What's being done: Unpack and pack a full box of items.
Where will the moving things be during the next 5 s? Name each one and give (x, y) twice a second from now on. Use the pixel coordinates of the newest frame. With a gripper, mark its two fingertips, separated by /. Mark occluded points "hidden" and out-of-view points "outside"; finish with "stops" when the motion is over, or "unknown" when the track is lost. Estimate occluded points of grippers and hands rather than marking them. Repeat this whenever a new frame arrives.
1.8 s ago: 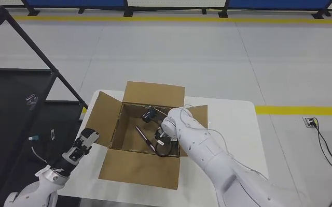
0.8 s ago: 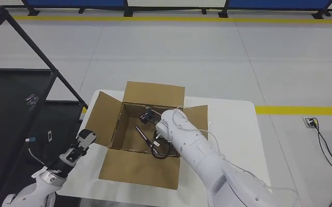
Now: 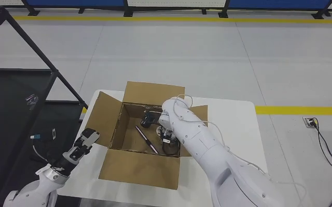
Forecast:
cardboard box: (148, 131) (150, 131) (152, 132) (154, 133) stops
metal rod with black band: (147, 140) (149, 140) (151, 140) (152, 140) stops
robot's left gripper: (93, 131)/(97, 134) (95, 131)/(100, 133) (95, 131)/(100, 134) (94, 132)/(98, 134) (94, 132)/(98, 135) (95, 132)/(100, 135) (98, 131)/(103, 135) (90, 127)/(92, 128) (89, 126)/(92, 126) (95, 125)/(99, 126) (103, 127)/(108, 128)
robot's right gripper: (161, 146)/(173, 121) (165, 151)/(176, 126) (171, 148)/(180, 127) (175, 149)/(181, 132) (176, 144)/(179, 136) (172, 134)/(175, 125) (165, 130)/(168, 121) (164, 130)/(167, 121) (165, 121)/(169, 112) (195, 131)/(202, 124) (241, 146)/(252, 143)

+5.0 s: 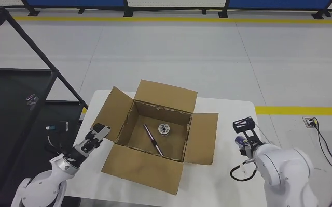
robot's left gripper: (103, 127)/(108, 128) (104, 127)/(109, 128) (103, 126)/(109, 127) (102, 128)/(107, 128) (100, 129)/(104, 129) (99, 130)/(103, 131) (99, 130)/(103, 131) (83, 127)/(84, 126) (80, 128)/(81, 127) stops
robot's right gripper: (241, 146)/(252, 143) (240, 146)/(250, 143) (240, 146)/(250, 143) (240, 147)/(250, 143) (242, 149)/(251, 146) (240, 149)/(253, 144) (238, 138)/(268, 131) (203, 122)/(236, 113) (186, 126)/(216, 111) (173, 127)/(200, 109) (151, 138)/(169, 115)

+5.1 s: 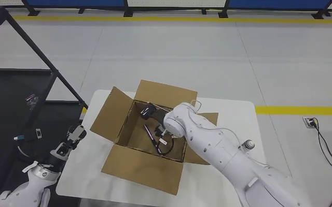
round metal part: hidden (164, 129) (163, 129) (156, 123) (148, 120) (159, 124) (196, 131) (223, 151) (231, 161) stops
robot's left gripper: (80, 128)/(81, 127) (79, 128)/(80, 127) (77, 129)/(78, 127) (80, 128)/(82, 126) (84, 127)/(86, 125) (86, 127)/(89, 126) (95, 126)/(100, 126) (109, 124)/(116, 125) (112, 124)/(120, 124) (111, 123)/(119, 123) (109, 121)/(117, 122)
robot's right gripper: (151, 138)/(170, 117) (152, 139)/(174, 124) (155, 135)/(171, 126) (151, 126)/(158, 119) (145, 126)/(150, 117) (151, 125)/(158, 115) (188, 132)/(199, 125) (218, 152)/(229, 149) (226, 161)/(237, 160) (227, 160)/(236, 160) (220, 157)/(247, 158)

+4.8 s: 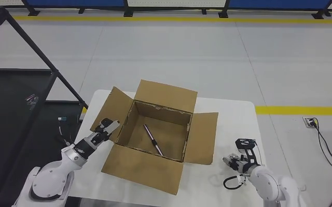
robot's left gripper: (110, 122)/(118, 122) (108, 122)/(115, 122) (79, 124)/(80, 123) (82, 135)/(87, 134) (100, 137)/(112, 139) (96, 130)/(108, 127) (101, 129)/(101, 129) (101, 140)/(101, 140) (100, 145)/(101, 145) (89, 145)/(99, 146) (88, 143)/(97, 144)
robot's right gripper: (222, 159)/(242, 160) (218, 144)/(249, 144) (156, 130)/(182, 105) (138, 135)/(160, 115) (139, 140)/(160, 120) (137, 138)/(160, 122) (139, 142)/(161, 125) (143, 146)/(165, 130) (145, 151)/(166, 133) (147, 151)/(163, 138) (149, 151)/(160, 142)

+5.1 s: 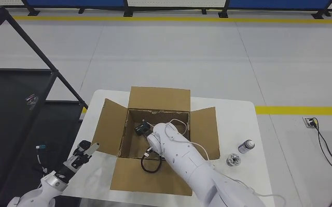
metal rod with black band: hidden hidden hidden (153, 141) (150, 134) (149, 126) (155, 120) (161, 120) (187, 106) (248, 118) (262, 142)
robot's left gripper: (88, 143)/(97, 144) (88, 143)/(97, 144) (87, 142)/(97, 144) (88, 142)/(98, 144) (92, 142)/(102, 144) (93, 142)/(104, 144) (93, 142)/(103, 144) (96, 142)/(106, 143) (94, 141)/(104, 142) (97, 137)/(109, 139) (99, 136)/(111, 138)
robot's right gripper: (149, 151)/(159, 143) (151, 152)/(160, 145) (155, 147)/(156, 146) (149, 143)/(150, 143) (147, 136)/(147, 136) (147, 128)/(148, 128) (154, 122)/(154, 122) (161, 123)/(161, 122) (175, 110)/(175, 109) (250, 116)/(251, 116) (264, 146)/(264, 146)

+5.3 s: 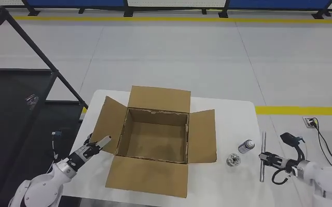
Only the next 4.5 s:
metal rod with black band: (263, 157) (256, 165) (251, 164) (239, 162) (241, 162) (243, 163) stops
spray can: (246, 146) (246, 146) (244, 146) (238, 145) (238, 145) (238, 145) (238, 145) (238, 145) (238, 145) hidden
robot's left gripper: (98, 135)/(110, 137) (96, 136)/(108, 138) (95, 137)/(107, 139) (94, 137)/(106, 139) (94, 137)/(106, 139) (87, 135)/(99, 131) (94, 129)/(98, 127) (94, 128)/(94, 128) stops
robot's right gripper: (261, 156)/(261, 156) (253, 163)/(254, 163) (247, 161)/(250, 162) (245, 160)/(251, 162) (249, 144)/(257, 148) (234, 120)/(240, 122) (231, 120)/(236, 121) (209, 130)/(218, 129) (194, 132)/(200, 127) (160, 138)/(174, 128)

